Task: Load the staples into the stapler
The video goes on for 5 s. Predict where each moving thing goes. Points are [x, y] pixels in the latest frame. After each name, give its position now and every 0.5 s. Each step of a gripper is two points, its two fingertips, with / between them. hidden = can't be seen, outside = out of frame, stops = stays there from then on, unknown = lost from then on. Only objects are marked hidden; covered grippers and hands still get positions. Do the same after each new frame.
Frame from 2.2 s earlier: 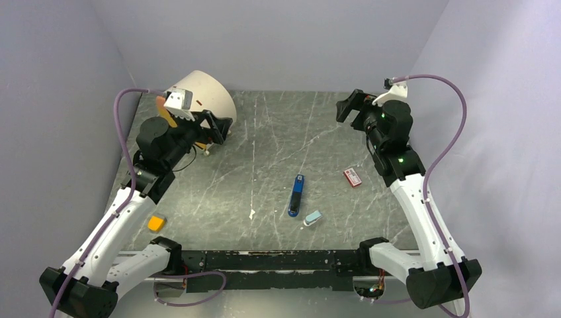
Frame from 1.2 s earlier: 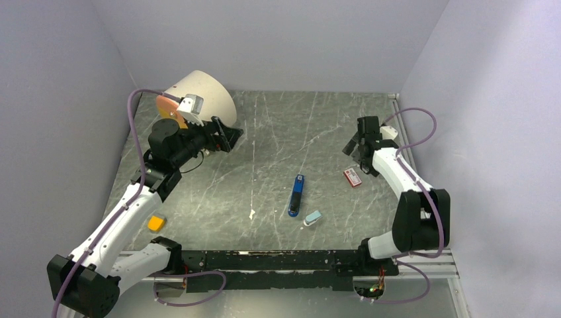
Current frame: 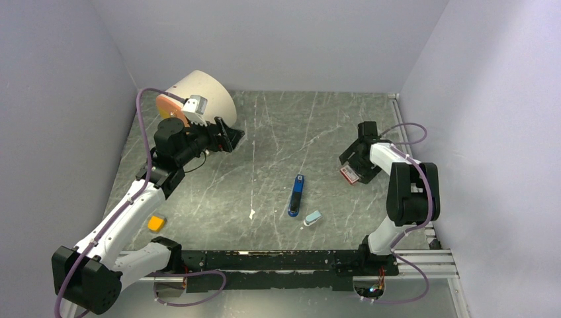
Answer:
red and white staple box: [349, 175] [327, 165] [312, 159] [312, 159] [312, 159] [311, 159] [298, 160] [289, 161] [284, 164] [269, 176] [259, 184]
robot's left gripper: [223, 128]/[243, 132] [222, 129]/[242, 133] [223, 130]/[242, 133] [230, 137]/[247, 138] [231, 139]/[248, 140] [233, 142]/[250, 139] [229, 172]/[245, 163] [227, 177]/[242, 166] [233, 178]/[243, 171] [235, 188]/[244, 182] [230, 190]/[238, 184]
robot's right gripper: [343, 164]/[359, 180] [318, 158]/[335, 168] [304, 151]/[324, 156] [299, 153]/[315, 144] [306, 165]/[318, 155] [307, 166]/[313, 159] [289, 161]/[294, 154] [285, 165]/[292, 152] [287, 168]/[290, 160] [265, 184]/[267, 175] [252, 192]/[253, 181]

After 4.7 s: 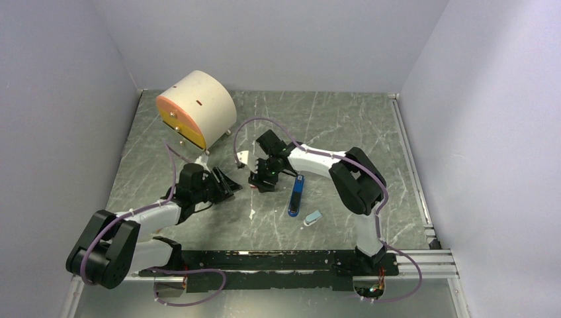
red and white staple box: [259, 184] [258, 185] [259, 187] [259, 189] [255, 192] [253, 194] stops
robot's right gripper: [260, 192]/[261, 180] [252, 191]/[253, 181] [257, 195]/[257, 183] [257, 193]/[257, 185] [252, 197]/[252, 189] [250, 199]/[250, 191] [249, 199]/[249, 191] [248, 199]/[248, 191] [246, 198]/[247, 190] [246, 198]/[248, 184] [252, 199]/[252, 185]

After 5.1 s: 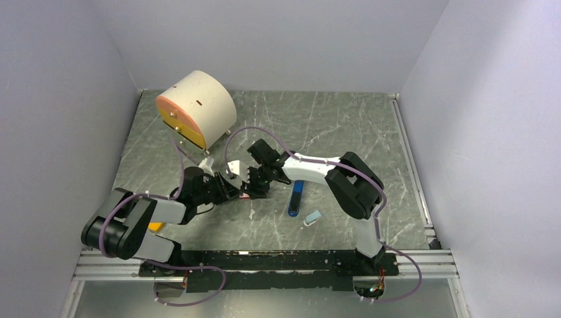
robot's left gripper: [239, 193]/[241, 192] [241, 194]/[241, 193] [238, 193]/[241, 192] [239, 194]/[242, 193] [241, 193]/[242, 192] [240, 192]/[243, 190] [240, 192]/[243, 191] [242, 192]/[242, 192] [239, 192]/[239, 192] [227, 190]/[227, 190] [217, 188]/[221, 186]
robot's right gripper: [251, 198]/[251, 188] [251, 198]/[251, 185] [263, 198]/[262, 184] [262, 197]/[260, 184] [261, 198]/[259, 187] [261, 199]/[260, 188] [261, 198]/[260, 187] stops

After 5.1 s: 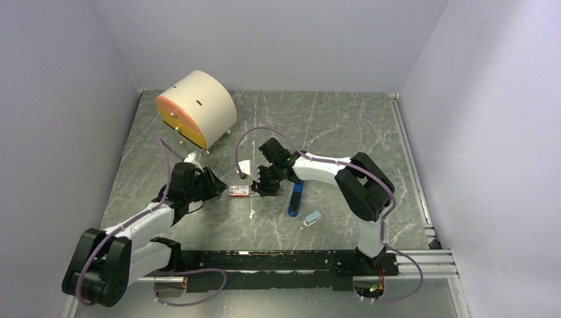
red and white staple box: [239, 191] [238, 190] [235, 188] [232, 189] [235, 190] [235, 191] [235, 191] [235, 191] [235, 190] [230, 189] [226, 189]
grey inner tray of staples: [250, 191] [249, 191] [248, 188] [248, 189] [252, 189] [252, 189] [252, 189] [252, 189] [253, 188] [259, 182] [263, 177]
robot's left gripper: [219, 189]/[226, 186] [232, 191]/[233, 191] [227, 187]/[227, 187] [224, 188]/[224, 188] [227, 191]/[228, 190] [224, 194]/[230, 192] [226, 192]/[228, 191] [226, 191]/[229, 190] [227, 189]/[227, 189] [220, 188]/[220, 188] [208, 189]/[219, 183]
robot's right gripper: [261, 195]/[261, 185] [261, 195]/[261, 185] [261, 195]/[261, 185] [261, 194]/[261, 185] [260, 164]/[267, 155] [258, 174]/[273, 168] [257, 185]/[268, 181] [262, 187]/[267, 185] [265, 185]/[265, 185] [274, 175]/[274, 175] [273, 163]/[287, 161]

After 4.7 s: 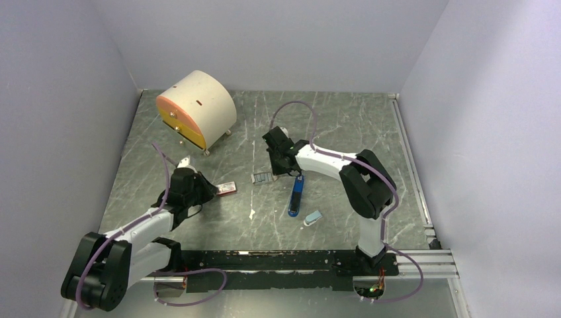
robot's left gripper: [215, 190]/[217, 189] [207, 180]/[220, 174] [201, 162]/[213, 159] [192, 181]/[208, 178] [198, 179]/[215, 174] [204, 172]/[221, 168] [219, 184]/[233, 181] [244, 196]/[257, 194] [270, 207]/[280, 205] [281, 201]/[284, 201] [284, 200]/[284, 200]
robot's right gripper: [275, 172]/[278, 171] [281, 153]/[296, 152] [299, 182]/[318, 180] [297, 201]/[314, 201] [292, 204]/[305, 203] [294, 205]/[307, 204] [295, 205]/[302, 205] [290, 201]/[297, 201] [291, 193]/[297, 195] stops

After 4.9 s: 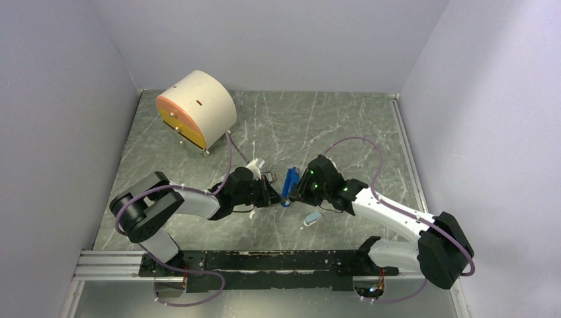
blue stapler: [290, 187] [293, 182] [296, 179] [296, 180] [296, 182] [294, 182] [291, 183] [289, 185] [289, 186] [289, 186] [289, 170]
robot's left gripper: [284, 201]/[284, 201] [284, 200]/[285, 200] [284, 203]/[285, 203] [285, 206]/[285, 206] [288, 206]/[288, 206] [287, 206]/[287, 206] [278, 207]/[281, 206] [273, 205]/[278, 204] [262, 200]/[270, 198] stops
robot's right gripper: [292, 194]/[297, 196] [309, 169]/[314, 172] [321, 148]/[327, 151] [316, 142]/[322, 145] [309, 154]/[321, 159] [305, 159]/[317, 164] [298, 153]/[311, 157] [289, 158]/[306, 160] [288, 176]/[299, 176] [289, 177]/[295, 178] [289, 166]/[294, 166]

